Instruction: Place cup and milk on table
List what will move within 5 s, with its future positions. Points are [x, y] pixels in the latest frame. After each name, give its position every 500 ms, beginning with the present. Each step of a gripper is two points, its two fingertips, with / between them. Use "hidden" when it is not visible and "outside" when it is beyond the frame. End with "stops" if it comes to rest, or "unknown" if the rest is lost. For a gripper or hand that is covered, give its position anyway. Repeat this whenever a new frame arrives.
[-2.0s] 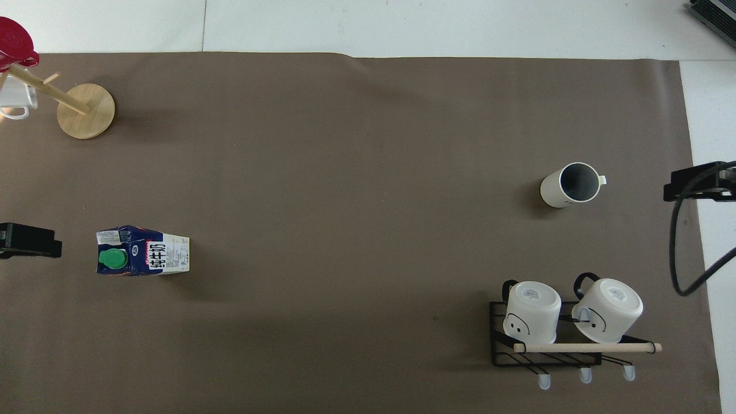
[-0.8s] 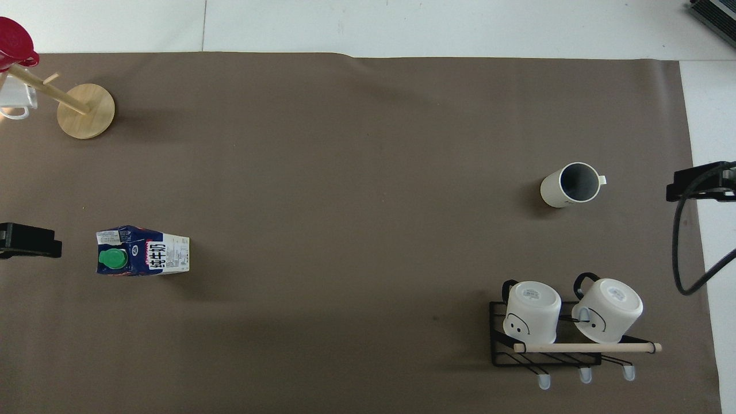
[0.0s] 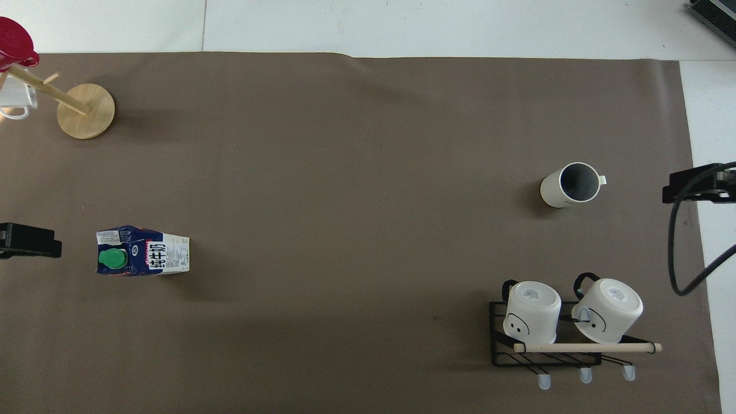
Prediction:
robot's left gripper: [50, 249]/outside [50, 249]/outside [50, 249]/outside [50, 249]/outside [50, 249]/outside [54, 250]/outside [55, 250]/outside [58, 252]/outside [99, 254]/[36, 257] [123, 254]/[66, 249] [127, 259]/[73, 250]
robot's right gripper: [735, 205]/[667, 196] [733, 206]/[665, 197] [732, 198]/[665, 190] [701, 175]/[640, 167] [665, 170]/[610, 163] [629, 181]/[580, 175] [600, 182]/[555, 178] [585, 186]/[543, 183] [573, 193]/[536, 190] [562, 193]/[544, 192] [554, 192]/[552, 192]

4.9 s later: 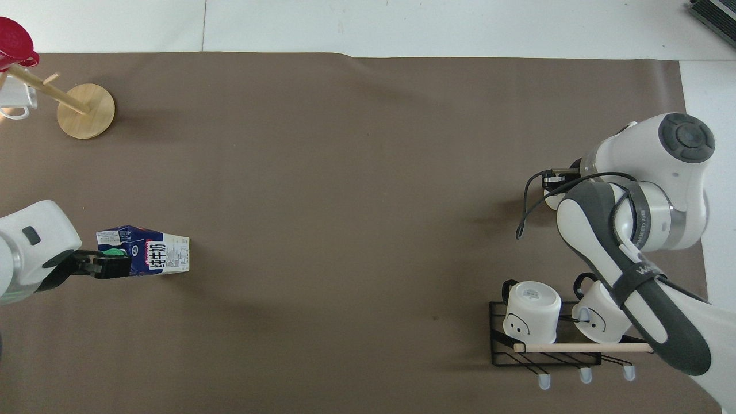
white cup with dark interior: [573, 186] [572, 182] [536, 177] [491, 183] [461, 191] hidden hidden hidden hidden [350, 240] [350, 240]
blue milk carton: [143, 251] [143, 251] [143, 251] [143, 251] [142, 251] [138, 250] [130, 246] [121, 241] [127, 239] [158, 239] [215, 242]
robot's left gripper: [125, 259]/[70, 251] [136, 257]/[84, 249] [142, 252]/[92, 244] [143, 250]/[97, 243] [139, 248]/[100, 241] [132, 246]/[102, 241] [122, 242]/[95, 237] [111, 237]/[82, 235] [120, 234]/[90, 236] [151, 231]/[122, 235] [213, 236]/[185, 241]
robot's right gripper: [554, 192]/[552, 192] [547, 180]/[545, 180] [504, 174]/[502, 175] [442, 191]/[440, 191] [380, 211]/[378, 211] [350, 225]/[348, 225] [343, 233]/[341, 233] [333, 243]/[329, 243] [348, 237]/[311, 237] [391, 197]/[342, 189] [483, 182]/[434, 166]

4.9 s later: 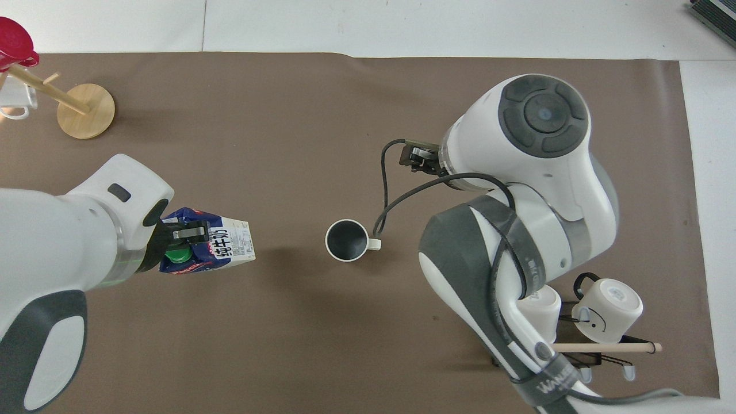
blue milk carton: [206, 240] [260, 249] [271, 244] [277, 239] stops
robot's left gripper: [204, 233]/[176, 238] [262, 242]/[236, 247] [283, 231]/[259, 234] [280, 229]/[256, 232] [279, 229]/[256, 232] [282, 228]/[254, 231] [289, 227]/[245, 231] [261, 220]/[205, 225] [166, 204]/[101, 202] [110, 210]/[42, 210] [124, 211]/[59, 212]
robot's right gripper: [468, 182]/[418, 167] [553, 186]/[504, 167] [617, 188]/[564, 171] [660, 187]/[600, 171] [680, 192]/[617, 178] [685, 191]/[621, 179] [684, 191]/[621, 179] [681, 191]/[619, 179] [686, 193]/[623, 181] [692, 192]/[627, 181] [702, 197]/[635, 186]

